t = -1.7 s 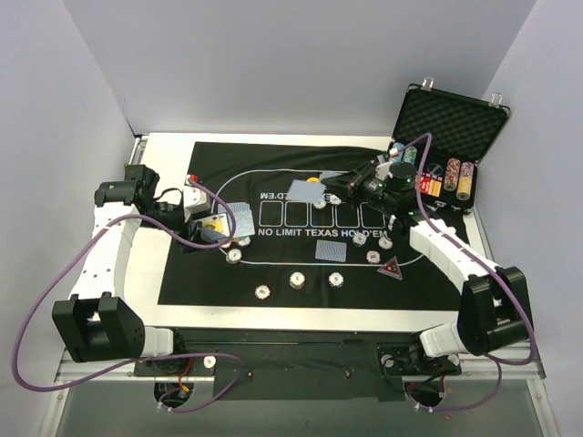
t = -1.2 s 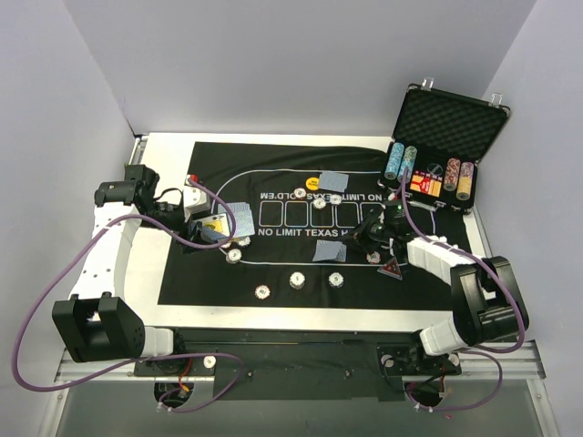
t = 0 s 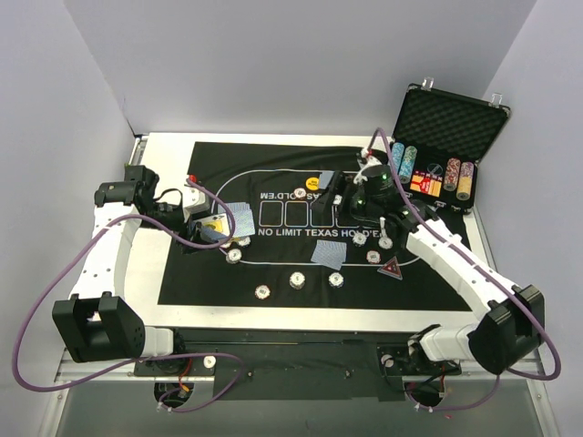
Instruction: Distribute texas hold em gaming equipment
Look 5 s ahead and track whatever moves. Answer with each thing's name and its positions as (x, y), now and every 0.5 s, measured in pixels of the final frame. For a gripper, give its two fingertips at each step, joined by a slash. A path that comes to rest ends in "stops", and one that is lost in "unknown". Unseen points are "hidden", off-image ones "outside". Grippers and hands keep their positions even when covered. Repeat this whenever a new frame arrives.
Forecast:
playing card with black pips: (239, 223) (239, 223) (239, 222) (241, 221) (247, 220) (252, 218) (255, 213) (258, 208) hidden hidden hidden
right gripper: (312, 206)/(321, 214) (256, 219)/(263, 223) (238, 224)/(242, 226) (242, 222)/(244, 225) (249, 221)/(250, 224) (255, 218)/(257, 221) (262, 214)/(264, 216) (267, 208)/(269, 211) (264, 201)/(266, 203) (261, 193)/(263, 195) (261, 193)/(264, 194)

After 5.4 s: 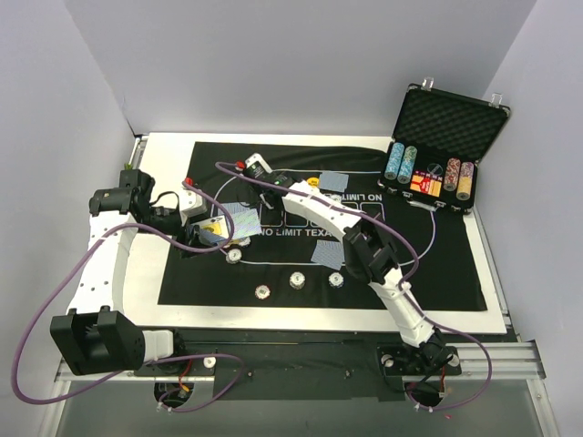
right gripper: (267, 207)/(270, 208) (259, 221)/(261, 222) (265, 229)/(270, 228) (266, 221)/(278, 220) (277, 193)/(287, 202) (268, 196)/(275, 206) (249, 219)/(252, 223) (260, 217)/(263, 220) (282, 207)/(284, 209) (303, 196)/(306, 198) (287, 208)/(289, 210)

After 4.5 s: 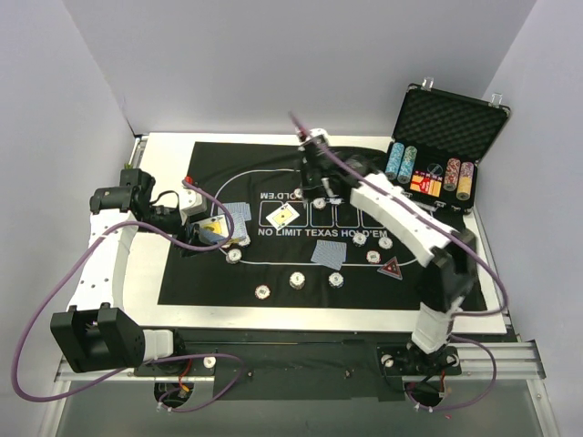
blue-backed playing card: (329, 255) (329, 255) (329, 255) (329, 255) (329, 255) (330, 255) (338, 258) (344, 260) stops
blue-backed playing card: (331, 250) (331, 250) (331, 250) (331, 250) (331, 250) (332, 251) (339, 255) (345, 258) stops
right gripper: (304, 196)/(307, 198) (285, 209)/(288, 211) (267, 223)/(269, 224) (269, 229)/(273, 229) (288, 232)/(293, 232) (298, 231)/(308, 234) (304, 235)/(315, 242) (305, 237)/(317, 247) (275, 229)/(286, 238) (244, 221)/(254, 228) (235, 218)/(245, 225)

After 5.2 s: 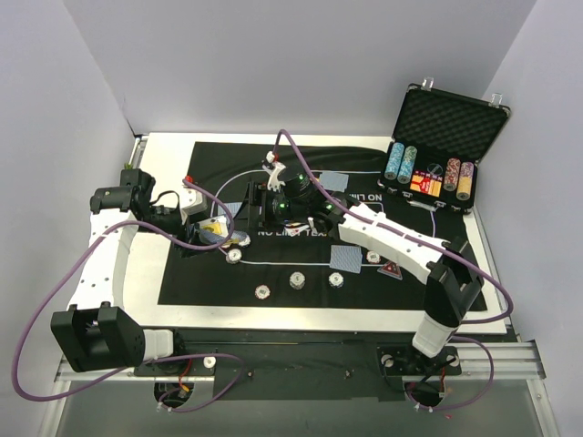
playing card with many black pips: (233, 228) (234, 227) (235, 226) (236, 224) (239, 223) (251, 217) (267, 209) (283, 207) (291, 208) hidden hidden
right gripper: (234, 218)/(244, 225) (234, 218)/(243, 225) (234, 219)/(241, 225) (233, 220)/(239, 225) (238, 224)/(242, 227) (254, 217)/(256, 219) (273, 206)/(275, 209) (287, 203)/(290, 205) (291, 210)/(294, 211) (286, 224)/(289, 225) (284, 230)/(290, 231)

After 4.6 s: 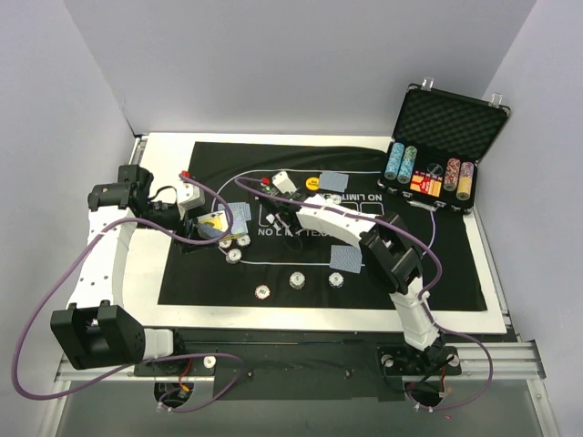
blue-backed playing card: (233, 222) (233, 222) (233, 222) (233, 222) (233, 222) (233, 222) (233, 222) (240, 219) (240, 218) (243, 215) (254, 208)
right gripper: (284, 228)/(288, 229) (284, 231)/(291, 232) (284, 235)/(294, 235) (273, 227)/(285, 229) (255, 212)/(267, 218) (237, 214)/(248, 221) (233, 217)/(240, 222) (241, 216)/(245, 219) (243, 219)/(245, 221) (248, 218)/(250, 220) (262, 208)/(264, 210)

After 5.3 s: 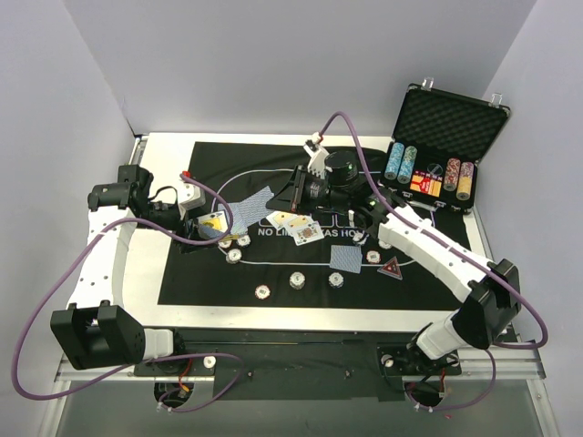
blue-backed playing card: (258, 206) (290, 197) (290, 223) (281, 239) (282, 243) stops
right gripper: (266, 205)/(268, 208) (296, 197)/(299, 199) (293, 219)/(296, 221) (287, 237)/(290, 239) (285, 234)/(293, 237) (269, 223)/(283, 227) (247, 220)/(259, 226) (236, 215)/(246, 223) (245, 211)/(256, 217) (236, 215)/(248, 222) (233, 218)/(241, 225)

